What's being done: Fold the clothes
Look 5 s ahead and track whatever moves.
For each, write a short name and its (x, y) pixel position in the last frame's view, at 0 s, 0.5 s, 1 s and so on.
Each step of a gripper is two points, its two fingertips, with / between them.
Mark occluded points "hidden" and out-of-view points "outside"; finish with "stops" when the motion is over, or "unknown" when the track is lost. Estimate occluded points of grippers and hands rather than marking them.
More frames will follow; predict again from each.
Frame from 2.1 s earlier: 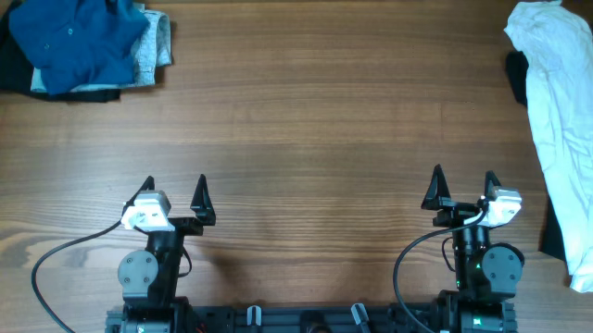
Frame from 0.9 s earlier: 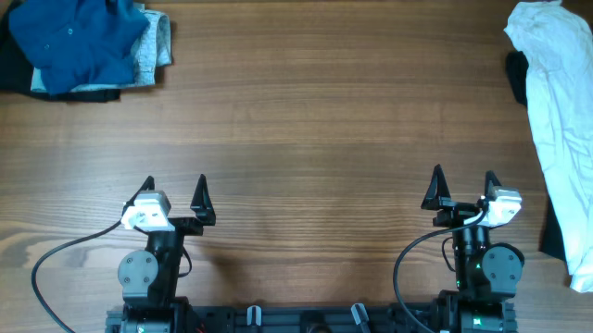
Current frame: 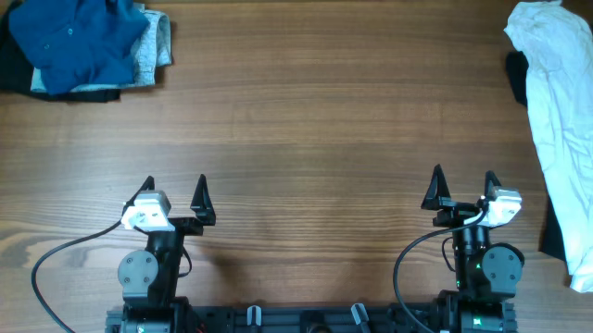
robot's right gripper: (439, 167)/(487, 172) (445, 161)/(491, 165) (465, 160)/(512, 158) (485, 78)/(555, 78) (510, 10)/(566, 12) (532, 26)/(580, 37) (556, 59)/(587, 85) (549, 41)/(579, 65) (528, 48)/(557, 72) (533, 50)/(560, 77) (534, 56)/(554, 76)

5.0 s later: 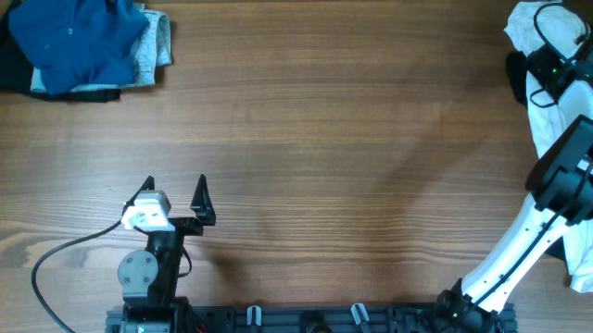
white shirt: (567, 131) (567, 131) (567, 131) (556, 118) (481, 108) (371, 106) (345, 112) (335, 114) (335, 114) (335, 114) (355, 104)
robot's right gripper: (533, 55)/(555, 76) (542, 64)/(547, 69) (544, 65)/(544, 65) (537, 14)/(537, 14) (437, 7)/(437, 7) (279, 69)/(279, 69) (237, 116)/(271, 110) (395, 66)/(438, 75) (413, 73)/(448, 79) (405, 85)/(431, 90) (411, 89)/(411, 89)

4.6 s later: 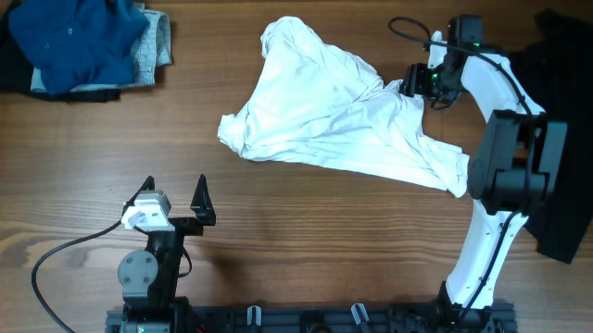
white shirt: (335, 114) (362, 100) (387, 88) stops
robot's left gripper: (154, 178)/(202, 177) (154, 178)/(202, 177) (154, 178)/(202, 177) (154, 178)/(202, 177) (154, 178)/(202, 177) (155, 164)/(202, 170) (185, 120)/(228, 122) (254, 131)/(283, 127) (246, 151)/(275, 137) (253, 139)/(278, 126) (265, 134)/(286, 118)
robot's right gripper: (402, 89)/(423, 93) (417, 87)/(417, 88) (464, 23)/(500, 31) (452, 35)/(492, 53) (434, 18)/(469, 39) (429, 12)/(461, 35) (426, 10)/(456, 35) (421, 11)/(452, 35) (422, 14)/(454, 39) (423, 16)/(456, 40) (426, 18)/(461, 42)

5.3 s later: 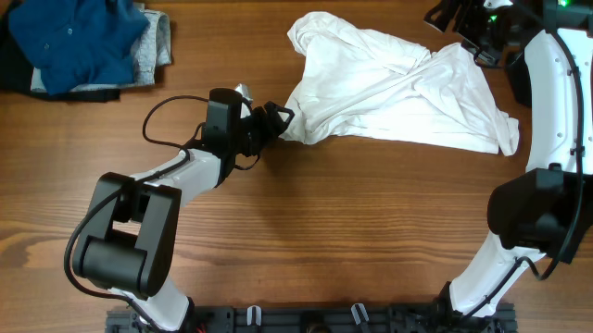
white shirt: (386, 90) (386, 90) (386, 90) (386, 90) (386, 90) (386, 90) (383, 91) (366, 97) (313, 112) (278, 122) (278, 122)
robot's left gripper: (272, 130)/(292, 115) (277, 128)/(293, 116) (286, 109)/(288, 108) (295, 110)/(304, 104) (250, 138)/(262, 124) (274, 132)/(290, 120) (284, 121)/(286, 119) (219, 130)/(219, 130) (156, 152)/(156, 152) (132, 174)/(159, 135) (132, 175)/(159, 136)
robot's right gripper: (427, 18)/(461, 42) (427, 18)/(462, 41) (427, 18)/(462, 41) (427, 19)/(463, 42) (429, 19)/(465, 41) (428, 18)/(464, 40) (428, 28)/(466, 48) (427, 40)/(466, 60) (401, 64)/(436, 79) (368, 101)/(403, 107) (390, 144)/(422, 148)

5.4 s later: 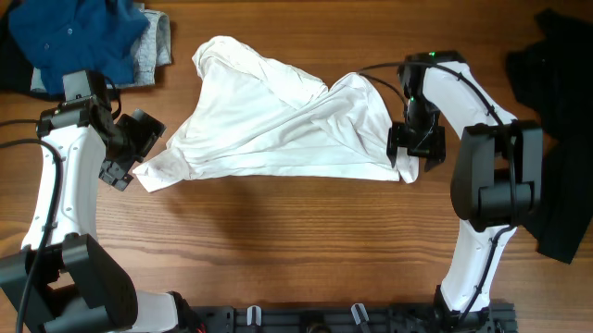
white shirt: (278, 122) (278, 122) (276, 120) (290, 117) (317, 107) stops
robot's left gripper: (132, 174)/(159, 136) (131, 173)/(158, 135) (131, 173)/(158, 135) (131, 171)/(158, 132) (164, 158)/(196, 125) (192, 137)/(228, 111) stops
robot's right gripper: (395, 167)/(424, 171) (404, 171)/(414, 172) (406, 147)/(406, 147) (447, 66)/(447, 66) (459, 5)/(461, 6) (460, 42)/(491, 68) (429, 81)/(465, 106) (380, 116)/(410, 137) (391, 124)/(418, 147) (394, 126)/(416, 144) (398, 132)/(415, 146)

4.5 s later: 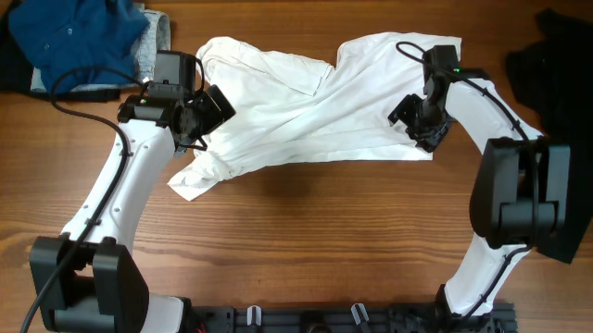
robot's left gripper: (188, 136)/(225, 109) (188, 136)/(224, 109) (188, 136)/(224, 109) (187, 137)/(224, 110) (191, 162)/(229, 135) (214, 185)/(250, 160) (214, 188)/(246, 159) (207, 191)/(236, 161) (207, 191)/(233, 164) stops
robot's right gripper: (394, 126)/(416, 144) (398, 132)/(415, 146) (407, 136)/(411, 140) (414, 142)/(414, 142) (428, 123)/(428, 124) (439, 116)/(439, 116) (440, 114)/(441, 115) (436, 117)/(445, 125) (424, 124)/(450, 146) (437, 128)/(465, 154) (437, 128)/(465, 154)

